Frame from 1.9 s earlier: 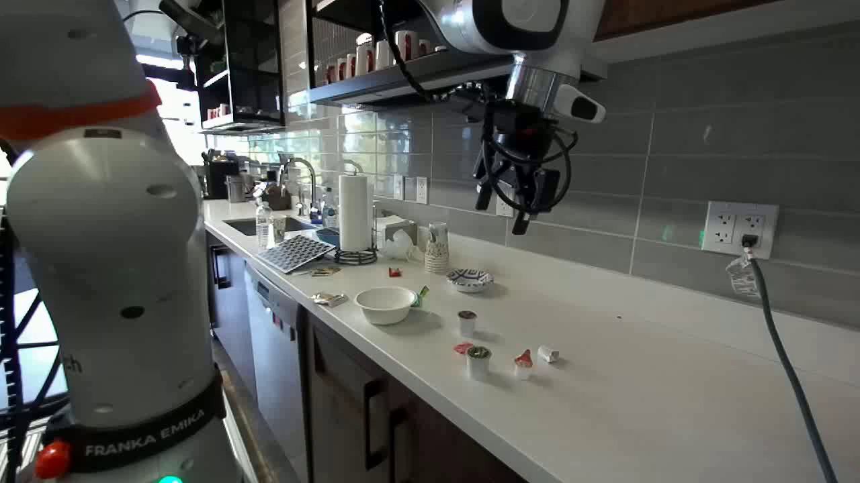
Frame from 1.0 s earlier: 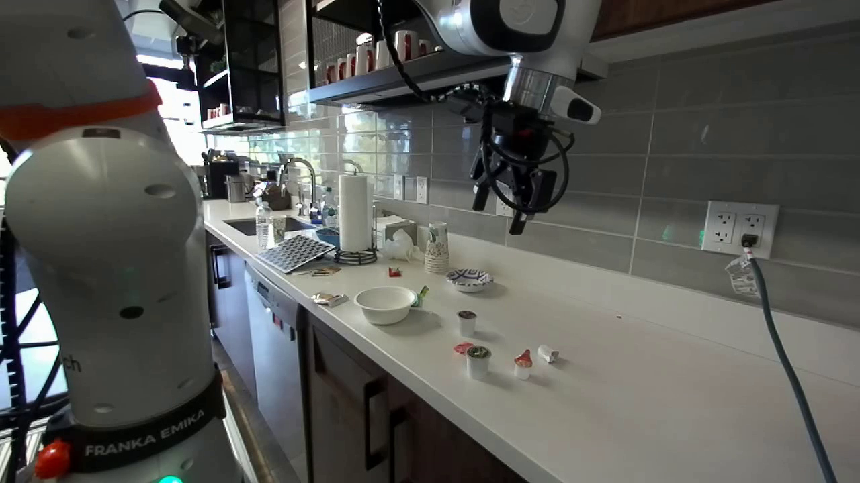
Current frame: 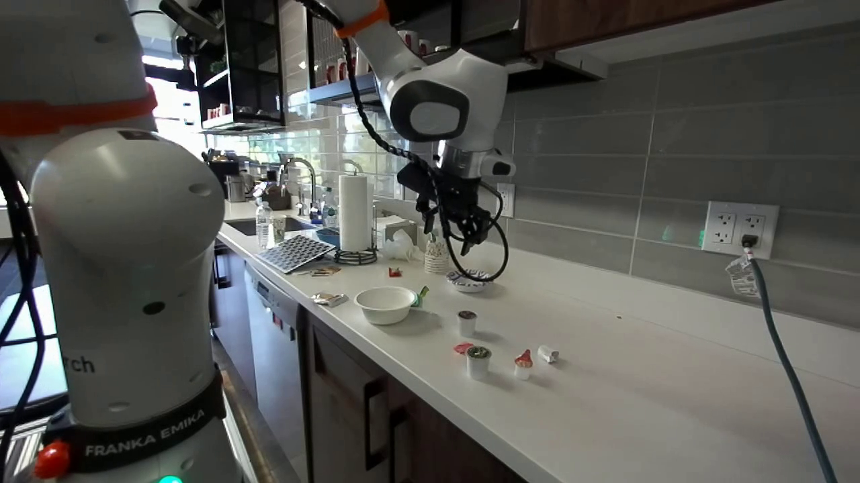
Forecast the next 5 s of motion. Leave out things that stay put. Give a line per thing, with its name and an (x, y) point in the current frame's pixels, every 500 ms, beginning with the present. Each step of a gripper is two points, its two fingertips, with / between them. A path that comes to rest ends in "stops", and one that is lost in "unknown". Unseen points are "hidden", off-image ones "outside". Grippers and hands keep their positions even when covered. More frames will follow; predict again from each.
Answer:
gripper: (464, 253)/(429, 234) (461, 255)/(426, 236) (464, 250)/(428, 237) (457, 278)/(422, 264) (460, 284)/(425, 270) (473, 288)/(437, 279) (481, 302)/(445, 295) (481, 316)/(445, 308) (484, 323)/(448, 315) (482, 327)/(449, 320) (482, 331)/(452, 324)

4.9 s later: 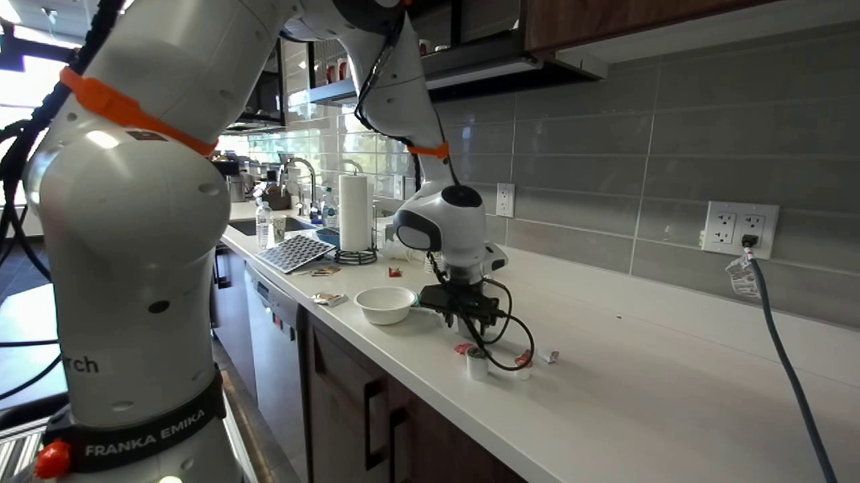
gripper: (481, 331)/(452, 324) (485, 327)/(449, 321) (493, 330)/(455, 330) (504, 306)/(466, 307) (506, 305)/(468, 308) (502, 288)/(465, 293) (492, 286)/(455, 288) (485, 294)/(451, 298) (493, 298)/(459, 305) stops

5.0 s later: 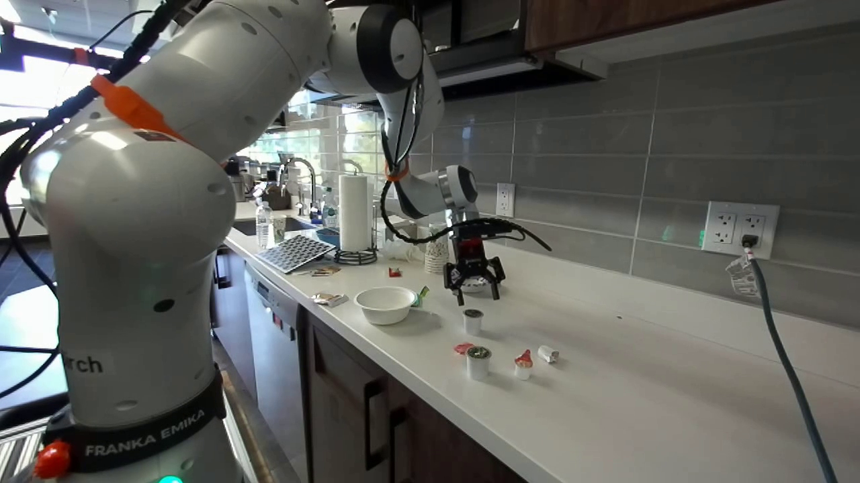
white coffee pod with dark lid: (473, 322) (473, 322) (473, 322) (473, 322) (473, 322) (476, 323) (479, 323) (480, 323) (482, 323) (487, 323) (503, 338)
gripper: (497, 299)/(465, 304) (495, 304)/(462, 309) (490, 307)/(456, 309) (488, 306)/(454, 308) (489, 305)/(455, 307) (499, 311)/(465, 316) (506, 322)/(471, 327) (502, 320)/(468, 325) (497, 325)/(476, 328) (495, 326)/(479, 329) (490, 327)/(487, 328)

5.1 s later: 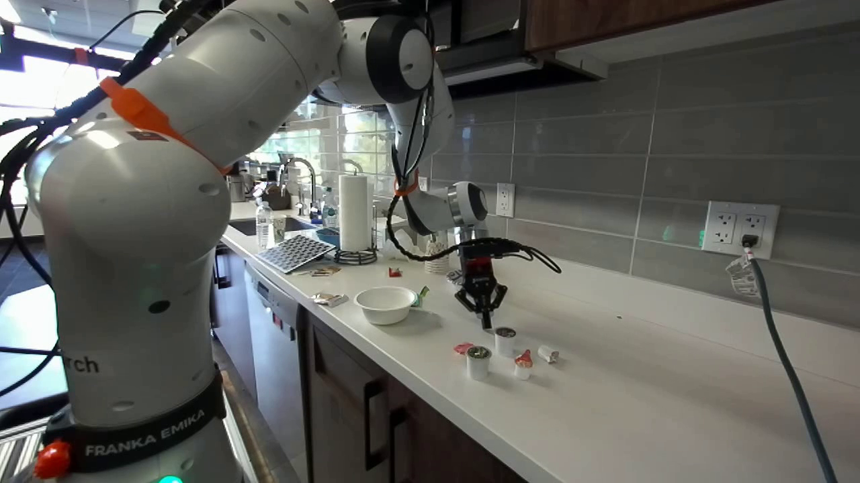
white coffee pod with dark lid: (505, 341) (505, 341) (505, 341) (507, 341) (512, 342) (517, 344) (518, 344) (514, 340) (504, 314) (479, 292) (452, 288)
gripper: (490, 327)/(488, 328) (505, 326)/(491, 329) (528, 324)/(493, 330) (531, 332)/(497, 338) (530, 340)/(502, 344) (525, 345)/(511, 347) (523, 345)/(513, 347) (519, 341)/(509, 342) (513, 313)/(504, 314) (482, 292)/(473, 293) (449, 285)/(440, 285)

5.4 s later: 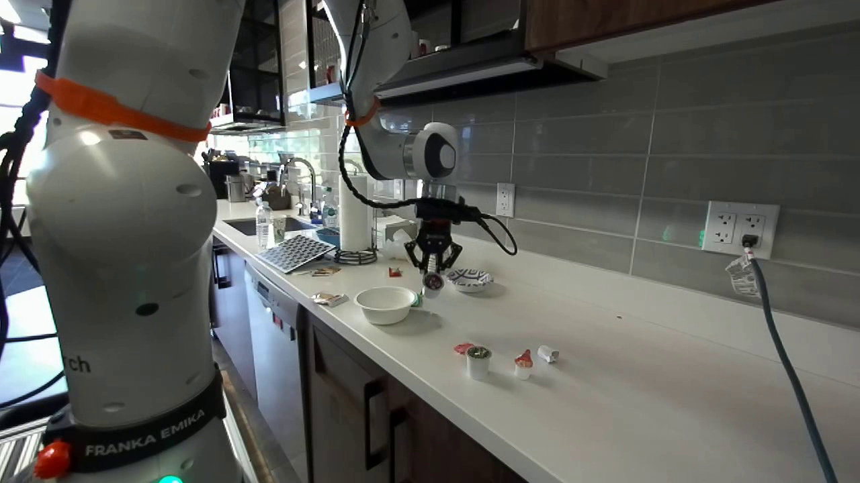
white coffee pod with dark lid: (431, 284) (429, 284) (419, 279) (404, 268) (400, 262) (402, 262) (404, 263) (402, 256) (399, 252) (396, 248) (391, 243)
gripper: (437, 285)/(427, 285) (437, 286)/(427, 286) (426, 281)/(417, 281) (408, 267)/(400, 265) (406, 260)/(398, 258) (406, 258)/(398, 257) (408, 260)/(400, 258) (406, 254)/(399, 252) (405, 248)/(397, 246) (398, 242)/(391, 240) (392, 237)/(384, 235)

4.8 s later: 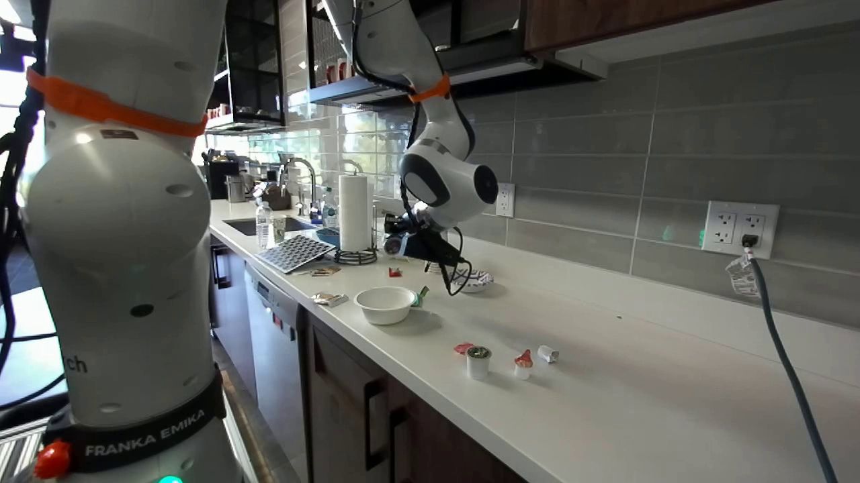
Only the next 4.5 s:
white coffee pod with dark lid: (394, 246) (386, 239) (379, 233) (382, 233) (385, 233) (386, 231) (383, 223) (384, 222) (384, 215) (383, 206)
gripper: (394, 239)/(387, 237) (385, 232)/(377, 230) (380, 226)/(373, 224) (385, 224)/(377, 221) (390, 226)/(382, 223) (390, 223)/(382, 221) (387, 211)/(380, 209) (390, 213)/(383, 210) (393, 207)/(385, 205) (392, 203)/(384, 201)

